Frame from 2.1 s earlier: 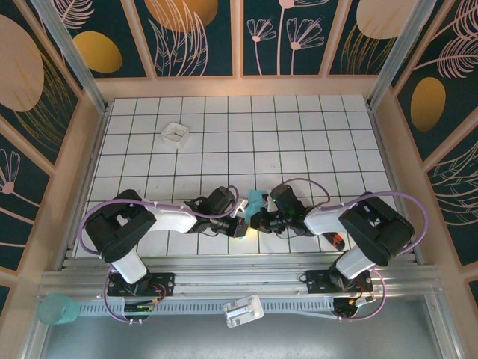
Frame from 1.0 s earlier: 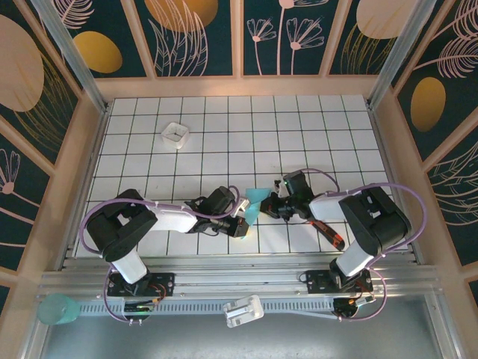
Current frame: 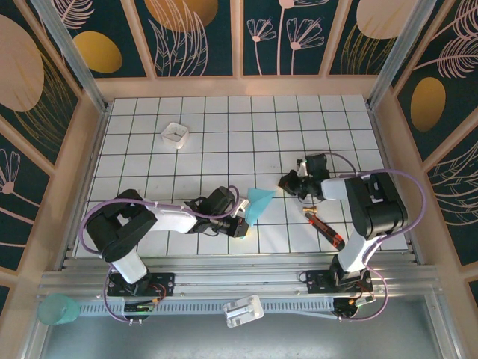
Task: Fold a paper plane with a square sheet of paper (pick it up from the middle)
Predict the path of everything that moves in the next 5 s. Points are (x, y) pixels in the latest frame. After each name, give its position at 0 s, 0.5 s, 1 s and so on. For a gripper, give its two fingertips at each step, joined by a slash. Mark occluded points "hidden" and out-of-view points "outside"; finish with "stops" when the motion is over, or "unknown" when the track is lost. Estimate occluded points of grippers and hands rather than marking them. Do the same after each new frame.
blue folded paper: (255, 206) (255, 206) (254, 206) (251, 207) (247, 211) (245, 213) (246, 212) (248, 209) (251, 205) stops
robot's left gripper: (247, 231)/(247, 231) (244, 227)/(250, 228) (250, 226)/(250, 226) (246, 230)/(247, 230) (240, 239)/(241, 239) (237, 241)/(238, 241) (235, 245)/(235, 245) (244, 231)/(248, 231) (233, 194)/(240, 192) (239, 194)/(246, 192) (245, 194)/(251, 193)
robot's right gripper: (278, 185)/(278, 185) (268, 185)/(268, 185) (256, 205)/(256, 205) (256, 206)/(256, 206) (256, 206)/(256, 206) (256, 206)/(256, 206) (255, 206)/(255, 206) (258, 189)/(258, 189) (259, 196)/(265, 198) (257, 205)/(260, 206) (259, 206)/(260, 206)

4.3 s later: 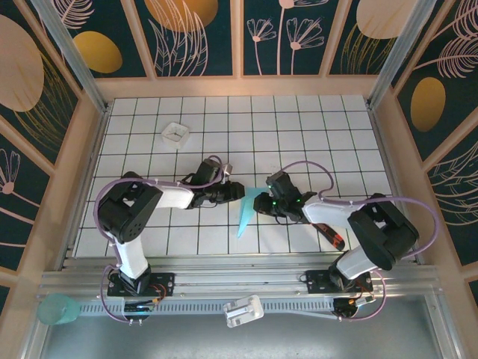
blue folded paper: (251, 205) (251, 203) (250, 201) (250, 200) (249, 199) (248, 198) (249, 201) (250, 202) (251, 202) (248, 197) (247, 194)
robot's left gripper: (238, 195)/(244, 193) (242, 194)/(248, 192) (247, 193)/(249, 193) (243, 181)/(244, 181) (244, 185)/(244, 184) (243, 185)/(244, 185) (230, 191)/(238, 189) (242, 195)/(251, 193) (243, 196)/(248, 196) (235, 194)/(235, 194) (231, 194)/(233, 192)
robot's right gripper: (256, 205)/(261, 206) (259, 206)/(260, 206) (259, 206)/(260, 206) (250, 199)/(259, 201) (246, 196)/(255, 199) (254, 197)/(254, 197) (259, 200)/(259, 200) (258, 199)/(258, 199) (258, 199)/(258, 199) (262, 196)/(262, 196) (260, 191)/(260, 191)

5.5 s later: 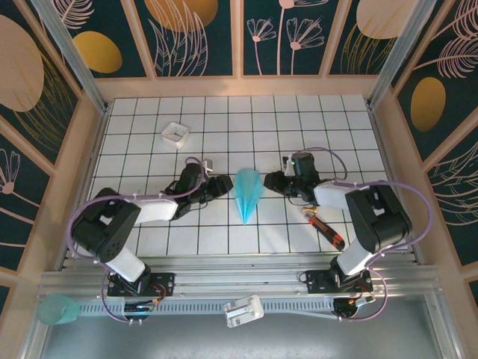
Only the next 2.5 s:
robot's left gripper: (224, 187)/(232, 182) (158, 151)/(183, 144) (120, 170)/(146, 161) (125, 168)/(151, 162) (125, 166)/(151, 160) unknown
robot's right gripper: (265, 182)/(270, 184) (316, 144)/(340, 154) (337, 169)/(362, 179) (331, 163)/(355, 170) (328, 161)/(353, 167) unknown

